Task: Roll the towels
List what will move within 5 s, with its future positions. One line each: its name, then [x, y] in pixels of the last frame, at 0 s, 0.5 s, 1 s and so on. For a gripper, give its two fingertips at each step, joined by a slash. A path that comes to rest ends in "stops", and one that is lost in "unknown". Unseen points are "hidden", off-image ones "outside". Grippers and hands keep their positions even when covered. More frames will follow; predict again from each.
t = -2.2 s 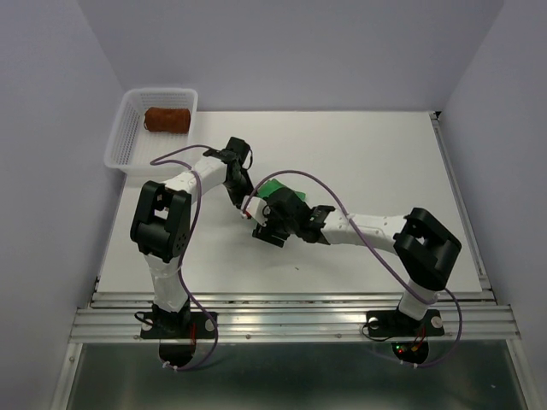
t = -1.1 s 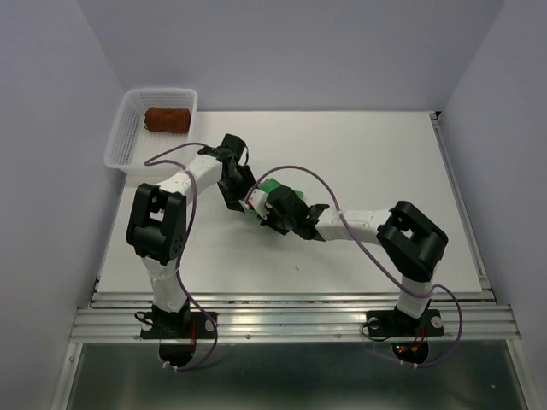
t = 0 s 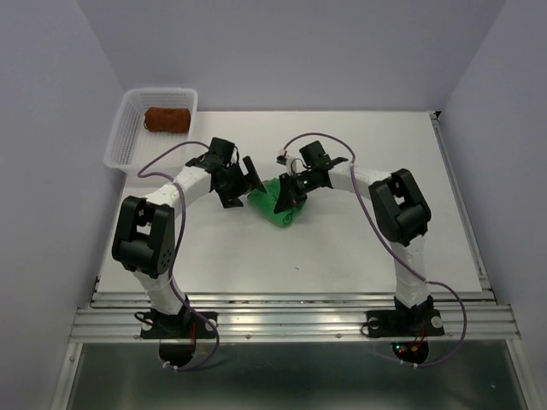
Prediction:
robot's left gripper: [244, 204]/[266, 191] [248, 205]/[269, 193] [257, 205]/[272, 197] [262, 200]/[268, 197] [258, 206]/[264, 204] [254, 209]/[260, 207] [254, 210]/[260, 207] [248, 211]/[269, 200] [243, 194]/[265, 180] [246, 194]/[267, 180] [266, 198]/[286, 185]
robot's right gripper: [275, 213]/[275, 213] [278, 212]/[279, 212] [278, 211]/[280, 211] [281, 205]/[292, 199] [266, 217]/[277, 201] [262, 228]/[273, 210] [270, 223]/[273, 218] [272, 222]/[274, 219] [276, 216]/[279, 214] [285, 208]/[287, 208] [290, 207]/[292, 208]

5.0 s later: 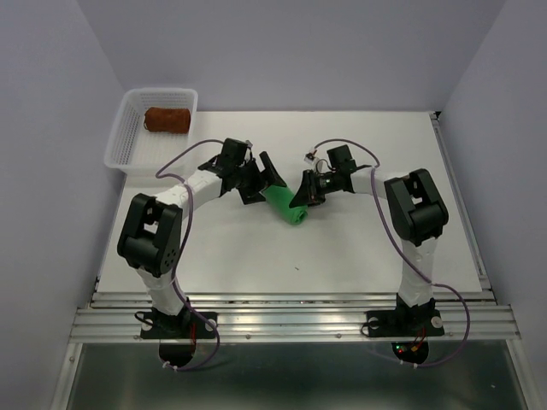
green towel: [285, 202] [287, 203] [289, 203] [292, 200] [281, 189] [245, 156] [208, 123] [171, 113] [159, 110] [160, 109] [163, 120]
robot's left gripper: [266, 198]/[286, 185] [270, 203]/[290, 190] [274, 209]/[292, 194] [283, 202]/[291, 195] [281, 197]/[289, 191] [263, 172]/[270, 166] [202, 124]/[208, 118] [159, 112]/[164, 106] [154, 113]/[158, 107] [156, 113]/[159, 106] [160, 126]/[163, 119]
robot's right gripper: [290, 207]/[292, 208] [293, 207]/[295, 208] [293, 207]/[295, 208] [294, 207]/[296, 208] [293, 199]/[306, 202] [300, 180]/[315, 179] [305, 175]/[322, 175] [307, 173]/[325, 174] [310, 176]/[330, 176] [310, 178]/[330, 179] [310, 180]/[330, 181]

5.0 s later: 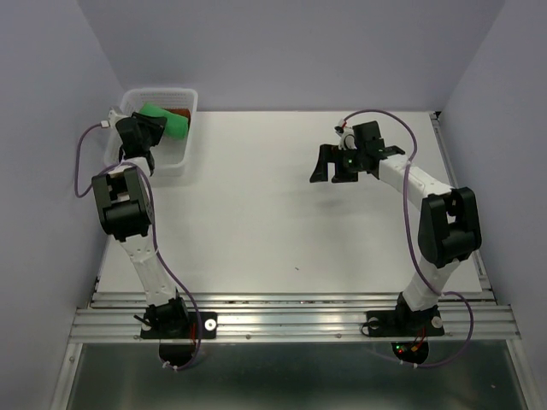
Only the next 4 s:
green towel: [163, 120] [166, 130] [166, 135] [166, 138] stops
robot's left gripper: [160, 126]/[163, 119] [163, 134]/[166, 128] [164, 142]/[166, 135] [162, 143]/[164, 136] [159, 153]/[165, 132] [158, 155]/[164, 133] [159, 155]/[165, 133] [157, 149]/[163, 126] [142, 130]/[152, 105]
robot's right gripper: [310, 180]/[330, 181] [310, 181]/[330, 182] [310, 182]/[330, 183] [310, 181]/[330, 182] [310, 182]/[330, 183] [310, 182]/[330, 183] [309, 181]/[330, 182] [309, 182]/[329, 182] [317, 173]/[340, 175]

